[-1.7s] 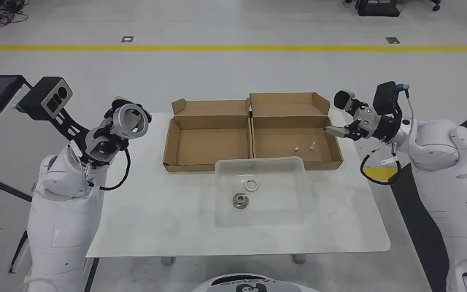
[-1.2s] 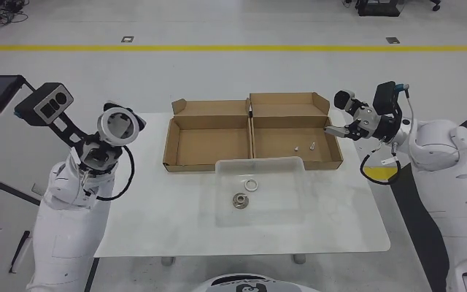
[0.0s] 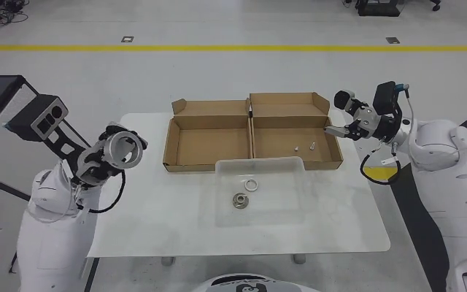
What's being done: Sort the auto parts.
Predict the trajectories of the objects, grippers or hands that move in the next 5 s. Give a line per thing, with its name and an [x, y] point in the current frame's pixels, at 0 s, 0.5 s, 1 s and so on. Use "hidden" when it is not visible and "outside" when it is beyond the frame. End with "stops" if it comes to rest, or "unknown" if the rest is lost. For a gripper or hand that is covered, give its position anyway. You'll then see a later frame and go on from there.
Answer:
silver metal ring: [124, 150] [114, 149] [105, 148] [105, 145] [145, 137] [184, 128] [224, 127] [245, 138] [248, 144] [247, 145] [244, 146]
robot's left gripper: [127, 141] [74, 130] [118, 140] [98, 135] [92, 132] [176, 131] [225, 110] [238, 139] [242, 139] [242, 139] [237, 141]

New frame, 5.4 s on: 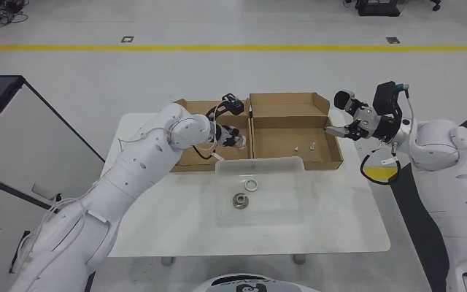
silver metal ring: [240, 142] [238, 143] [235, 144] [233, 146] [232, 147] [232, 148] [232, 149] [232, 149] hidden hidden hidden
robot's left gripper: [234, 138] [229, 136] [229, 139] [227, 143] [227, 145] [224, 137] [224, 122] [237, 122] [228, 137] [241, 149] [242, 150]

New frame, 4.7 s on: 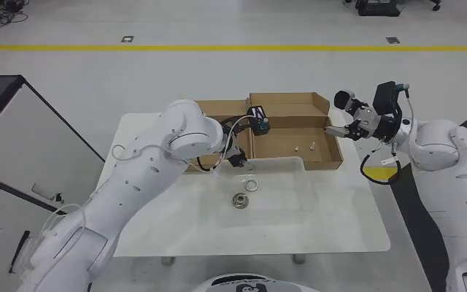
robot's left gripper: [241, 149] [250, 164] [259, 176] [259, 184] [261, 185] [258, 182] [255, 180] stops

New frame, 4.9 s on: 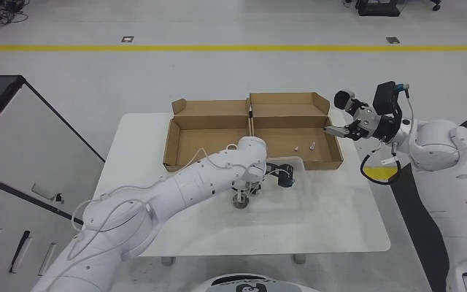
silver metal ring: [252, 188] [253, 189] [253, 189] [253, 189] [253, 189] [253, 186] [256, 184] [259, 179] [260, 175] [255, 173] [240, 167]
robot's left gripper: [255, 184] [254, 184] [254, 183] [253, 184] [253, 184] [253, 180] [256, 177] [261, 172] [258, 168] [254, 162] [239, 162]

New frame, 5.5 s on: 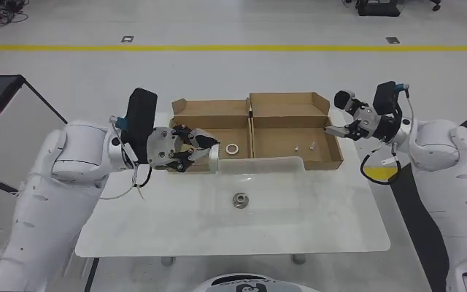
silver metal ring: [214, 156] [180, 149] [180, 150] [152, 146] [124, 142] [121, 142] [123, 142] [95, 140] [144, 142] [129, 139] [111, 137]
robot's left gripper: [209, 146] [174, 136] [174, 138] [174, 137] [132, 130] [120, 124] [146, 130] [96, 124] [152, 130] [113, 125] [109, 124]

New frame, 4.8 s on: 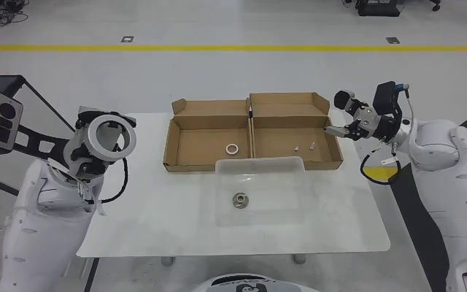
silver metal ring: [111, 137] [130, 138] [215, 134] [237, 120] [234, 127] [225, 133] [218, 137] [214, 145] [213, 146] stops
robot's left gripper: [109, 124] [112, 123] [210, 127] [237, 105] [227, 124] [215, 127] [213, 132] [212, 140] [210, 143] [211, 142] [214, 128]

